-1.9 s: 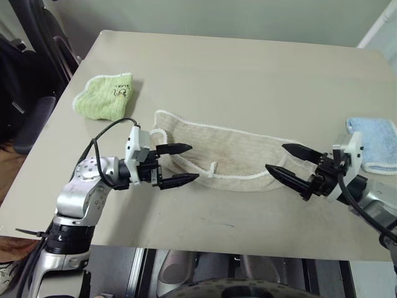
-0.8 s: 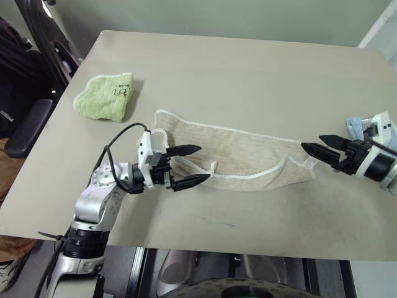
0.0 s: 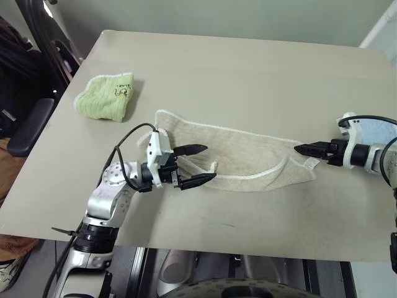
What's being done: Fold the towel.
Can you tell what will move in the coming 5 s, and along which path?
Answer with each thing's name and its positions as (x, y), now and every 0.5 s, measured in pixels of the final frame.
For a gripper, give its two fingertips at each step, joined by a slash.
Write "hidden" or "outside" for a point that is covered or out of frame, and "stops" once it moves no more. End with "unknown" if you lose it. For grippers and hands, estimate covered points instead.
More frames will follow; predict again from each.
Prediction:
beige towel with white trim: (227, 155) (226, 155) (226, 155) (226, 155) (226, 155) (226, 155) (227, 155) (228, 154) (230, 152) (235, 144) (242, 135)
left gripper: (208, 147)/(216, 174) (207, 149)/(216, 176) (205, 149)/(215, 176) (204, 150)/(214, 177) (202, 150)/(213, 176) (203, 148)/(214, 175) (204, 147)/(214, 173) (203, 138)/(214, 163) (197, 118)/(211, 141) (162, 96)/(178, 116) (145, 87)/(161, 98)
right gripper: (308, 146)/(294, 148) (300, 144)/(280, 150) (298, 137)/(279, 142) (295, 143)/(277, 154) (293, 147)/(275, 160) (296, 145)/(282, 154) (299, 142)/(288, 148) (300, 136)/(292, 140) (301, 125)/(294, 129) (305, 99)/(298, 103) (311, 77)/(302, 83)

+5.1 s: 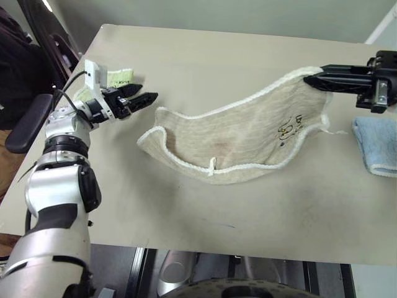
beige towel with white trim: (243, 133) (247, 131) (252, 139) (265, 150) (279, 153) (287, 148) (297, 140) (297, 137) (297, 137) (289, 128) (288, 126)
left gripper: (143, 86)/(158, 94) (157, 104)/(171, 119) (164, 108)/(176, 123) (162, 106)/(175, 121) (183, 108)/(195, 123) (197, 109)/(208, 127) (202, 109)/(212, 130) (208, 110)/(216, 132) (213, 129)/(215, 137) (199, 113)/(202, 116) (167, 125)/(170, 129)
right gripper: (312, 73)/(303, 79) (313, 73)/(303, 79) (324, 89)/(315, 94) (361, 121)/(352, 125) (377, 124)/(369, 128) (384, 107)/(378, 111) (396, 81)/(394, 85) (390, 76)/(383, 79) (380, 74)/(372, 78) (376, 76)/(367, 81) (380, 71)/(372, 74)

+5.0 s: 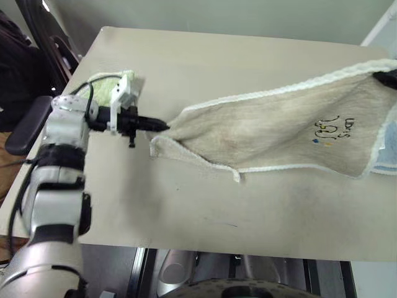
beige towel with white trim: (288, 126) (294, 140) (288, 149) (286, 148) (286, 148) (286, 148) (285, 149) (285, 149) (284, 150) (281, 151) (278, 153)
left gripper: (167, 125)/(170, 129) (190, 165)/(194, 169) (189, 149)/(190, 164) (178, 161)/(177, 178) (183, 166)/(182, 182) (184, 166)/(184, 181) (185, 170)/(184, 186) (186, 175)/(185, 191) (187, 180)/(186, 198) (188, 188)/(186, 214) (190, 196)/(187, 230)
right gripper: (380, 71)/(372, 74) (367, 81)/(358, 86) (354, 95)/(345, 100) (354, 93)/(345, 98) (352, 94)/(343, 99) stops

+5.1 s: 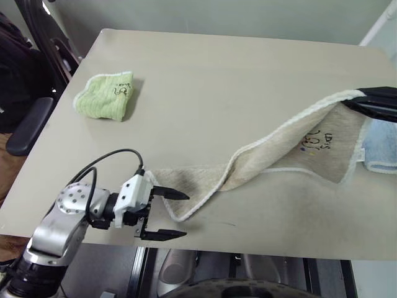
beige towel with white trim: (278, 153) (278, 153) (277, 153) (277, 153) (277, 156) (278, 155) (268, 129) (250, 86) (259, 32) (244, 101) (237, 143)
left gripper: (190, 198)/(187, 233) (185, 196)/(184, 226) (192, 196)/(192, 225) (192, 196)/(192, 225) (195, 208)/(195, 224) (197, 208)/(196, 211) (180, 151)/(181, 154) (150, 65)/(152, 67) (145, 0)/(147, 1) (146, 71)/(149, 74) (139, 121)/(142, 125)
right gripper: (349, 96)/(341, 101) (349, 96)/(341, 101) (347, 96)/(339, 102) (347, 96)/(339, 102) (346, 102)/(337, 107) (346, 102)/(337, 107) (355, 76)/(347, 80) (369, 31)/(364, 35) (383, 0)/(380, 2) (344, 104)/(339, 107) (335, 167)/(329, 170)

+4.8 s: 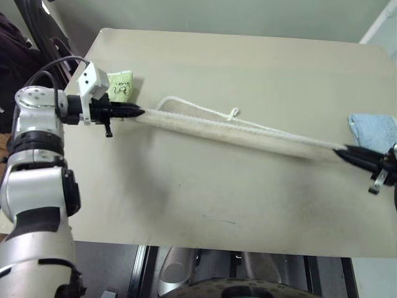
beige towel with white trim: (241, 132) (232, 160) (233, 168) (235, 167) (236, 165) (236, 164) (236, 164) (236, 164) (238, 164) stops
left gripper: (143, 109)/(145, 112) (134, 140)/(137, 143) (138, 154)/(141, 158) (151, 138)/(154, 142) (157, 131)/(160, 135) (161, 127)/(164, 134) (154, 107)/(165, 123) (176, 106)/(186, 129) (202, 125)/(209, 150) (216, 133)/(222, 159) (220, 134)/(225, 161)
right gripper: (337, 147)/(332, 150) (330, 197)/(325, 200) (333, 194)/(328, 198) (328, 172)/(323, 176) (322, 165)/(317, 168) (318, 164)/(308, 171) (331, 153)/(315, 166) (316, 160)/(307, 161) (301, 178)/(301, 166) (305, 199)/(305, 184) (323, 199)/(321, 179)

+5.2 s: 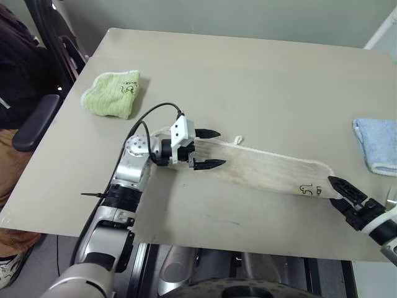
beige towel with white trim: (240, 164) (240, 164) (240, 164) (237, 162) (228, 160) (220, 160) (215, 160) stops
right gripper: (329, 199)/(328, 177) (321, 199)/(319, 177) (321, 196)/(318, 177) (313, 189)/(310, 181) (286, 182)/(283, 178) (265, 180)/(262, 178) (246, 180)/(243, 179) (242, 180)/(238, 181) (242, 173)/(233, 181) (254, 160)/(240, 180) (293, 169)/(278, 183)

